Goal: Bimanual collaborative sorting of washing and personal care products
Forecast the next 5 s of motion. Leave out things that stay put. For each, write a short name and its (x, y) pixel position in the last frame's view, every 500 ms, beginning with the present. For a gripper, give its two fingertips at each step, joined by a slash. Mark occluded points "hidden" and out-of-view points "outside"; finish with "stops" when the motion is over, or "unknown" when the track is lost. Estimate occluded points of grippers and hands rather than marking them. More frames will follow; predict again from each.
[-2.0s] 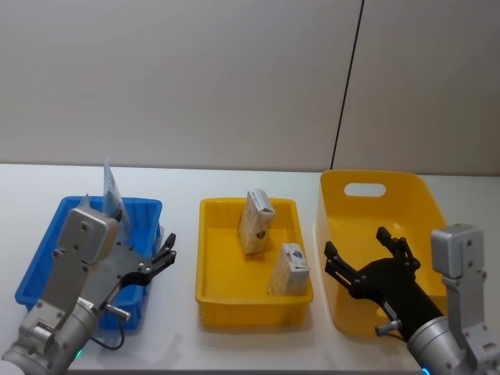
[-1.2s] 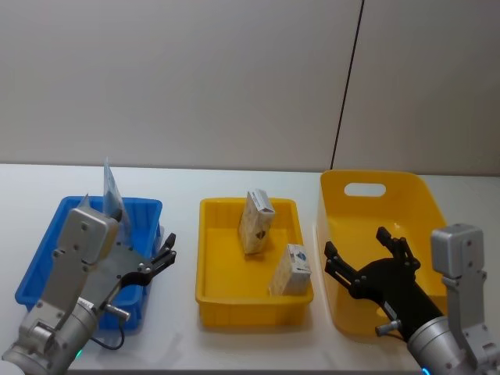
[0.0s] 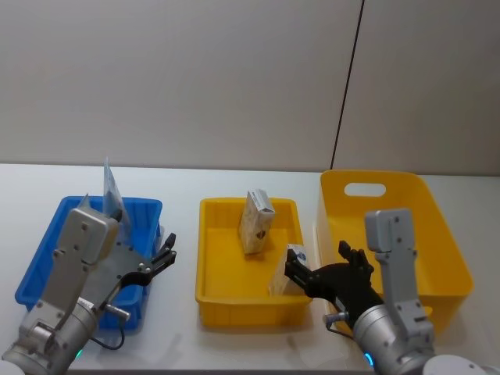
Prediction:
white and beige carton: (290, 270) (290, 270) (290, 270) (290, 270) (290, 270) (290, 270) (290, 270) (288, 270) (282, 268) (281, 262) (283, 237)
robot's right gripper: (289, 253)/(339, 244) (282, 262)/(331, 255) (274, 264)/(322, 257) (269, 264)/(317, 258) (263, 265)/(309, 260) (263, 266)/(310, 262) (267, 267)/(313, 264) (272, 263)/(307, 261) (279, 260)/(294, 259) (279, 250)/(293, 249) (280, 222)/(294, 220)

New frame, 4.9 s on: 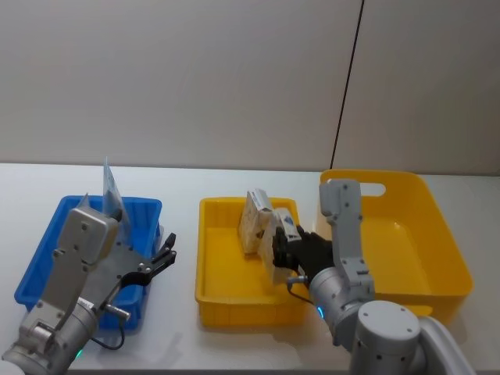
white and beige carton: (280, 245) (298, 202) (348, 193) (374, 245) (396, 289) (405, 297) stops
robot's left gripper: (121, 213)/(171, 238) (121, 213)/(171, 238) (121, 213)/(171, 238) (121, 213)/(171, 238) (121, 213)/(171, 238) (121, 213)/(171, 238) (120, 212)/(170, 238) (91, 212)/(144, 236) (63, 213)/(118, 234) (56, 218)/(109, 236) (47, 224)/(99, 239)
robot's right gripper: (279, 228)/(294, 226) (300, 186)/(315, 184) (348, 180)/(364, 177) (372, 197)/(387, 195) (364, 209)/(404, 202) (347, 202)/(398, 193) (333, 194)/(384, 182) (329, 191)/(380, 179) stops

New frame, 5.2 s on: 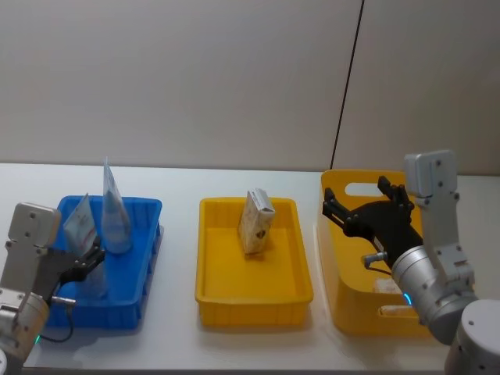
light blue and white tube: (86, 248) (86, 248) (86, 248) (83, 245) (83, 234) (88, 208) (107, 187) (150, 178) (184, 171) (208, 169) (217, 168)
robot's left gripper: (45, 227)/(97, 241) (57, 232)/(106, 244) (68, 233)/(106, 241) (77, 235)/(95, 239) (78, 222)/(92, 225) (84, 191)/(98, 196) (106, 172)/(120, 178) (153, 163)/(165, 171) (187, 158)/(200, 165) (209, 157)/(222, 164) (217, 156)/(230, 163)

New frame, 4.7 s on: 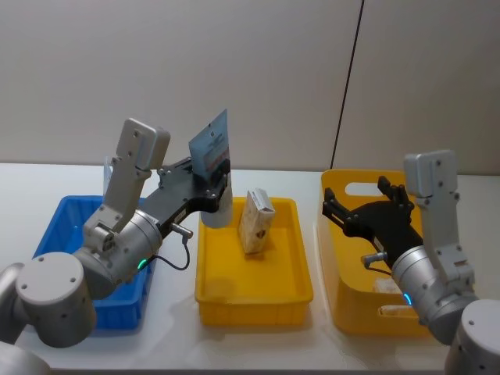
light blue and white tube: (213, 169) (219, 168) (220, 168) (220, 168) (220, 168) (220, 168) (220, 168) (220, 169) (220, 172) (228, 166) (239, 157)
robot's left gripper: (213, 157)/(226, 163) (218, 156)/(231, 162) (220, 156)/(233, 162) (220, 156)/(233, 162) (220, 156)/(233, 162) (220, 156)/(233, 162) (220, 156)/(233, 162) (220, 156)/(233, 162) (218, 154)/(237, 163) (208, 148)/(248, 169) (205, 147)/(250, 171)
robot's right gripper: (327, 191)/(379, 178) (313, 200)/(362, 185) (278, 213)/(322, 191) (248, 223)/(287, 194) (232, 224)/(267, 192) (220, 223)/(253, 189) (211, 220)/(242, 187) (208, 211)/(227, 190) (207, 206)/(221, 191) (213, 198)/(220, 191) (231, 181)/(234, 179)

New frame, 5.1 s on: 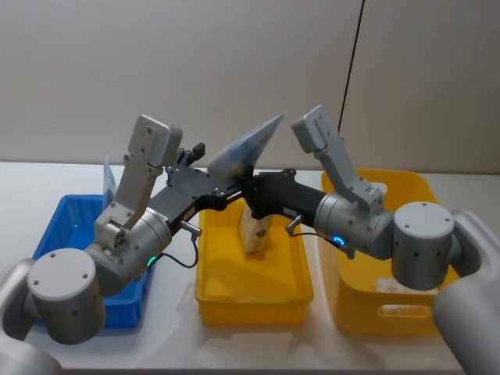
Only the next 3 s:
light blue and white tube: (241, 155) (270, 142) (308, 135) (355, 143) (379, 207) (383, 247) (384, 248)
robot's right gripper: (236, 178)/(238, 176) (264, 161)/(265, 160) (301, 155)/(303, 154) (349, 163)/(351, 162) (398, 194)/(407, 194) (412, 224)/(444, 227) (402, 220)/(453, 224)

